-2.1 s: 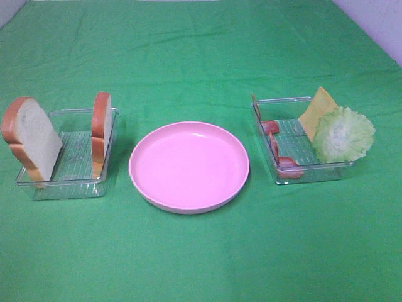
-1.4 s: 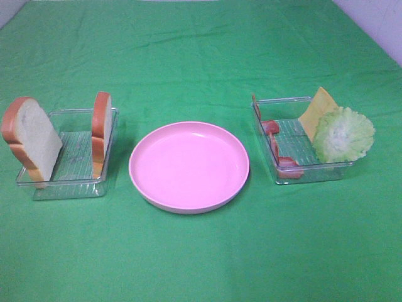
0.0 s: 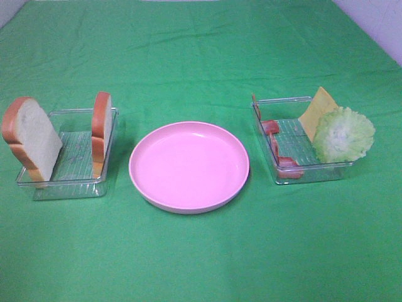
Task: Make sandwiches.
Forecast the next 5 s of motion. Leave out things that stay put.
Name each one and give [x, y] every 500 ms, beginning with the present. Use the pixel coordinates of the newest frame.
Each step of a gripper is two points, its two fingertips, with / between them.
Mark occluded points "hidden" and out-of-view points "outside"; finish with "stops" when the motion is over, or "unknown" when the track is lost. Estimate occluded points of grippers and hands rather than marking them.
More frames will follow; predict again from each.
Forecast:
white bread slice: [101, 134] [101, 134] [101, 134] [101, 134] [101, 134] [100, 135] [96, 134] [125, 124] [167, 126] [194, 141] [196, 149]
left gripper: outside outside [24, 89]/[73, 85] [51, 100]/[100, 100] [76, 118]/[119, 120] [84, 123]/[114, 127] [83, 116]/[102, 122] [107, 107]/[128, 111] [143, 112]/[165, 113] [169, 132]/[189, 129] [169, 143]/[197, 135]

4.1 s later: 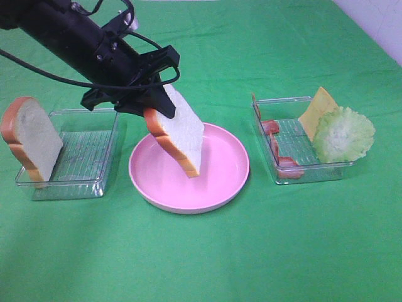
white bread slice: [175, 130] [196, 143] [196, 150] [193, 157] [190, 162] [187, 167] stops
left gripper: [151, 118]/[172, 118] [171, 134]/[192, 131] [168, 144]/[198, 135] [163, 154]/[202, 139] [117, 116]/[162, 110] [55, 65]/[101, 70] [0, 30]/[39, 36] outside outside outside outside

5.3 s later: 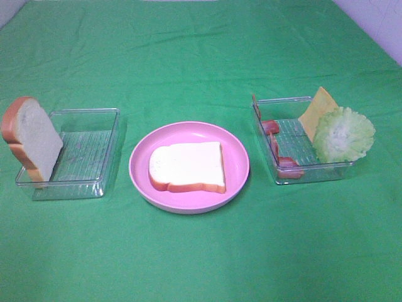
green lettuce leaf: [343, 135] [343, 135] [343, 135] [344, 133] [346, 131] [348, 129] [330, 87] [268, 94] [185, 109] [139, 136] [134, 157]
right gripper: outside [366, 123]/[401, 123] [355, 120]/[393, 128] [353, 118]/[383, 127] [356, 117]/[373, 123] [358, 115]/[363, 119] [340, 72]/[344, 76] [275, 75]/[279, 80] [188, 87]/[193, 93] [143, 114]/[146, 119] [139, 135]/[143, 141]

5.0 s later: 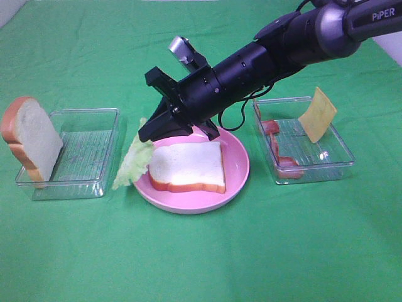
green lettuce leaf: [134, 157] [166, 164] [171, 168] stops
bacon strip: [282, 160] [282, 160] [282, 160] [282, 160] [282, 160] [282, 160] [285, 160] [285, 153] [267, 129] [215, 121] [157, 143]
right gripper: [139, 135]/[143, 141] [176, 146]/[180, 150] [185, 150]/[207, 154] [211, 144]/[243, 144] [249, 132]/[285, 127] [267, 134]/[303, 129] [274, 145]/[288, 142] [278, 143]/[282, 142] [265, 116]/[270, 116] [211, 106]/[216, 109] [156, 128]/[160, 131]

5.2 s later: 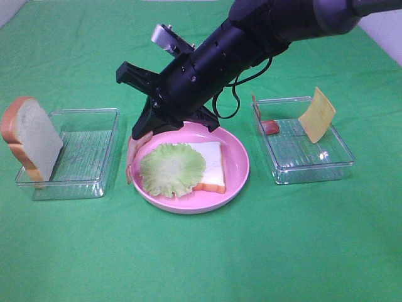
bacon strip: [134, 152] [156, 156] [173, 163] [178, 168] stops
bacon strip: [263, 120] [263, 120] [263, 120] [263, 120] [263, 120] [263, 120] [263, 120] [263, 120] [264, 120] [259, 105] [224, 75]
right gripper: [134, 137]/[138, 140] [165, 139]/[169, 141] [175, 139]/[196, 143] [189, 115]/[229, 121] [228, 81]/[267, 86] [248, 75]/[282, 78] [248, 92]/[276, 93] [249, 109]/[270, 108] [255, 110]/[261, 110] [257, 93]/[261, 94] [227, 61]/[231, 63]

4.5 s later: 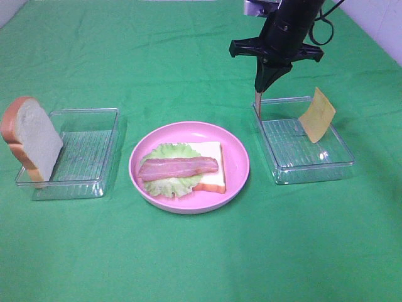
bacon strip: [258, 104] [222, 73] [170, 95] [125, 140] [137, 150] [162, 151] [177, 158] stops
right gripper: [257, 92]/[261, 93] [225, 59]/[229, 61] [175, 79]/[179, 81] [135, 122]/[139, 124] [150, 132]/[155, 134] [180, 134]/[184, 135] [183, 137]/[220, 125] [238, 91]/[278, 81] [263, 95]/[301, 88] [286, 102]/[321, 98] [309, 109]/[341, 108]

